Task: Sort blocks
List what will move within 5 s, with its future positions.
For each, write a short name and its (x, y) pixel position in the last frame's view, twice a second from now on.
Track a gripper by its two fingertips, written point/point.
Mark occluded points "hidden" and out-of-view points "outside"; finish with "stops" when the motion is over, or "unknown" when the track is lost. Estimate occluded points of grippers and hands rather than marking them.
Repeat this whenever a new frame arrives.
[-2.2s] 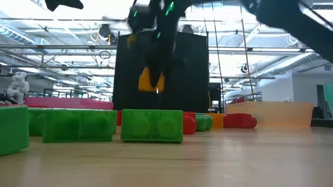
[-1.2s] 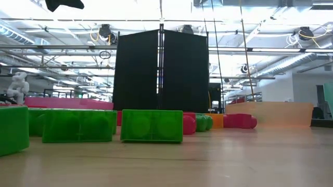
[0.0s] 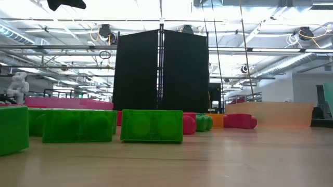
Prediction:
green block: (152, 126) (152, 126) (152, 126) (152, 126) (152, 126) (152, 126) (152, 126) (155, 125) (180, 54) (202, 67) (224, 81)
robot's right gripper: outside outside outside (190, 2)/(207, 29) (153, 36)/(154, 62) (157, 76)/(156, 97) (143, 143)/(146, 140) (154, 156)/(157, 152) (169, 62)/(171, 66) (218, 61)/(223, 61) (230, 80)/(237, 80)

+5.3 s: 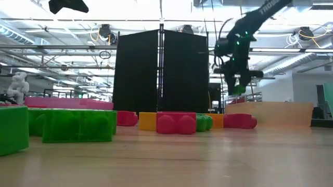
green block: (238, 90) (240, 97) (256, 118) (256, 118) (256, 118) (256, 118) hidden hidden (256, 118) stops
red block: (241, 121) (241, 121) (241, 121) (241, 121) (241, 121) (241, 121) (242, 121) (243, 121) (239, 115) (211, 70) hidden
red block: (225, 120) (225, 120) (225, 120) (225, 120) (225, 120) (225, 120) (224, 115) (222, 117) (218, 119) (215, 119) (215, 119)
robot's left gripper: (88, 13)/(88, 12) (88, 13)/(88, 12) (88, 13)/(88, 12) (88, 13)/(88, 12) (88, 13)/(88, 12) (88, 13)/(88, 11) (88, 13)/(88, 11) (88, 13)/(88, 11) (88, 13)/(88, 11) (93, 5)/(94, 4) outside
robot's right gripper: (230, 96)/(237, 96) (231, 100)/(241, 101) (218, 78)/(228, 83) (198, 56)/(202, 63) (238, 91)/(246, 95) (236, 101)/(248, 103) (234, 117)/(247, 118) (243, 135)/(255, 134) (243, 134)/(252, 133) (215, 82)/(223, 84) (169, 5)/(175, 12)

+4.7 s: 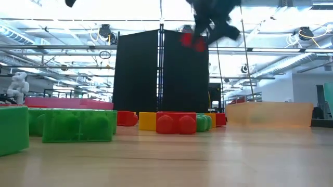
robot's right gripper: (190, 48)/(198, 53) outside outside outside outside outside outside outside outside outside outside

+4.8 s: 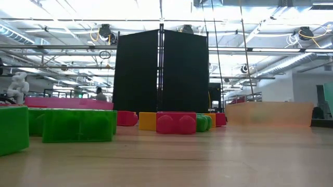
red block: hidden (143, 21) (101, 70) (86, 95) hidden hidden hidden hidden hidden hidden hidden
red block: (215, 119) (215, 119) (215, 119) (215, 119) (215, 119) (215, 119) (215, 119) (214, 119) (217, 119) (221, 120) (223, 118)
robot's left gripper: outside (145, 24)/(148, 18) (88, 75)/(96, 75) (79, 94)/(88, 95) (88, 96)/(96, 96) (95, 98)/(107, 93) (115, 72)/(122, 59) (115, 54)/(121, 40) stops
robot's right gripper: outside outside/(185, 11) (181, 0)/(185, 11) (180, 0)/(185, 11) (186, 7)/(191, 17) (191, 24)/(194, 31) (220, 93)/(213, 91) (224, 124)/(213, 118) (225, 116)/(214, 111) (220, 126)/(209, 121) (224, 132)/(218, 130)

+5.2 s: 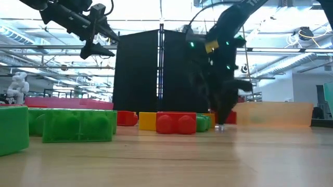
red block: (223, 117) (178, 39) hidden hidden hidden hidden hidden hidden (153, 0) stops
robot's left gripper: (113, 54)/(119, 40) (120, 44)/(124, 29) (138, 1)/outside (150, 5)/outside (151, 5)/outside (152, 3)/outside (152, 4)/outside (153, 6)/outside (158, 8)/outside stops
robot's right gripper: (217, 124)/(212, 123) (169, 40)/(170, 43) outside outside outside outside outside outside outside stops

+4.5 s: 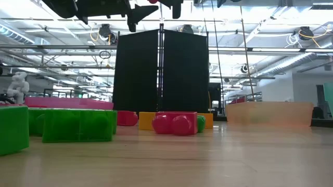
red block: (153, 0) (153, 0) (153, 0) (153, 7) (150, 45) (147, 82) (144, 112) (138, 116) stops
robot's left gripper: (158, 7)/outside (158, 6)/outside (158, 6)/outside (158, 6)/outside (158, 7)/outside (149, 28)/(150, 20) (136, 53)/(139, 47) (131, 85)/(137, 83) (132, 97)/(140, 97) (129, 110)/(138, 111) (137, 95)/(145, 94)
robot's right gripper: outside outside outside outside outside outside/(160, 4) (165, 40)/(170, 47) (160, 62)/(165, 69) (163, 52)/(168, 60) (163, 52)/(168, 60) (164, 54)/(169, 62)

